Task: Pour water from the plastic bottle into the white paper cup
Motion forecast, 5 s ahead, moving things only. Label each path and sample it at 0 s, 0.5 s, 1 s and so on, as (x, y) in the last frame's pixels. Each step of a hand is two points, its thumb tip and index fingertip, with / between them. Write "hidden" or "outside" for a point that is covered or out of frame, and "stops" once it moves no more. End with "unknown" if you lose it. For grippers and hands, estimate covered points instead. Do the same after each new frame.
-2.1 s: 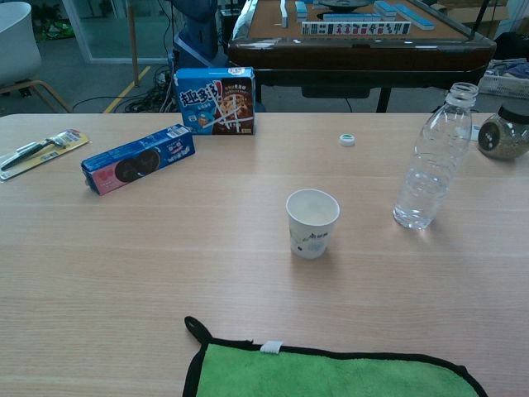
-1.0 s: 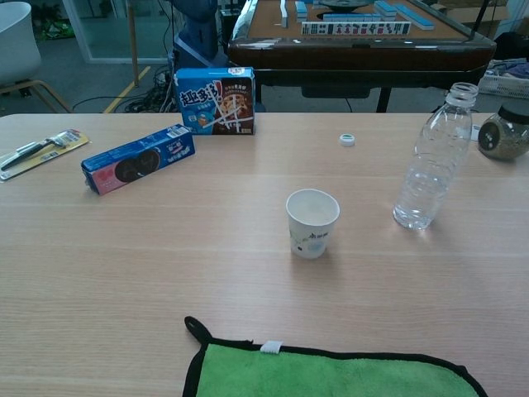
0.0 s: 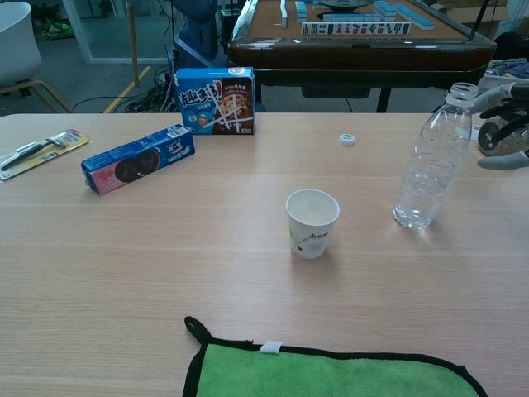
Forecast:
clear plastic bottle: (434, 161) (431, 161) (427, 162) (420, 162) (413, 163) (407, 158) (394, 147) (384, 142) (384, 146) (382, 153) (386, 156)
five-fingered robot hand: (479, 163)/(468, 110) (448, 175)/(439, 126) (423, 184)/(411, 138) (406, 190)/(391, 145) (396, 195)/(383, 153) (389, 192)/(380, 156) (381, 183)/(373, 148) (381, 178)/(368, 144) (392, 179)/(369, 145) (397, 180)/(368, 149) (407, 179)/(374, 149)

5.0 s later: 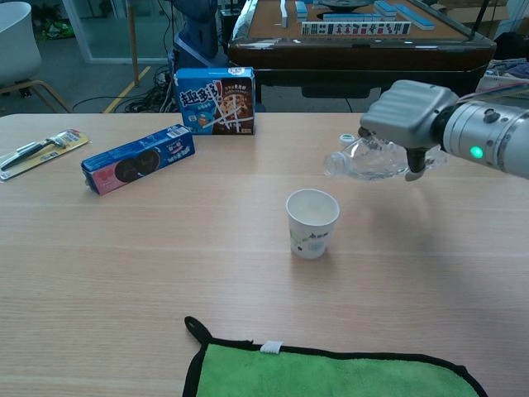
five-fingered robot hand: (407, 179)/(374, 149) (413, 175)/(378, 147) (418, 171)/(381, 144) (423, 167)/(383, 141) (425, 164)/(384, 139) (422, 163)/(382, 139) (419, 164)/(380, 140) (416, 165)/(377, 140) (413, 165)/(374, 140) stops

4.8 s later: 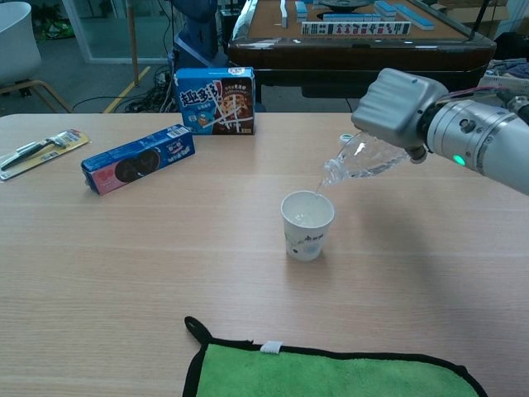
clear plastic bottle: (379, 151) (379, 149) (378, 151) (377, 152) (375, 153) (377, 153) (379, 152) (385, 132) (396, 129) (399, 137) (397, 150)
five-fingered robot hand: (412, 162)/(371, 137) (412, 160)/(371, 136) (411, 162)/(369, 137) (410, 164)/(369, 139) (409, 164)/(367, 140) (403, 169)/(367, 143) (388, 184)/(366, 151) (376, 172)/(367, 136) (374, 166)/(374, 132) (374, 171)/(379, 137) (373, 183)/(374, 149)

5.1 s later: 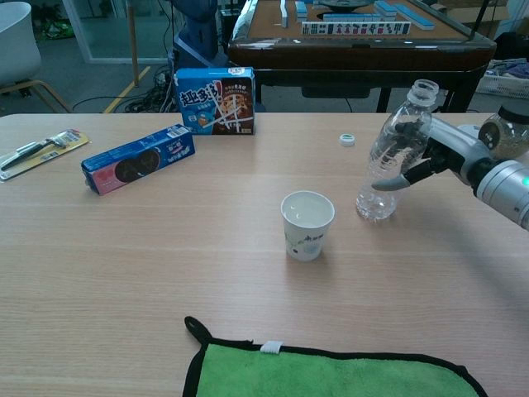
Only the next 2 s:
five-fingered robot hand: (373, 186)/(373, 151) (382, 176)/(374, 119) (412, 163)/(408, 93) (493, 159)/(469, 87) outside

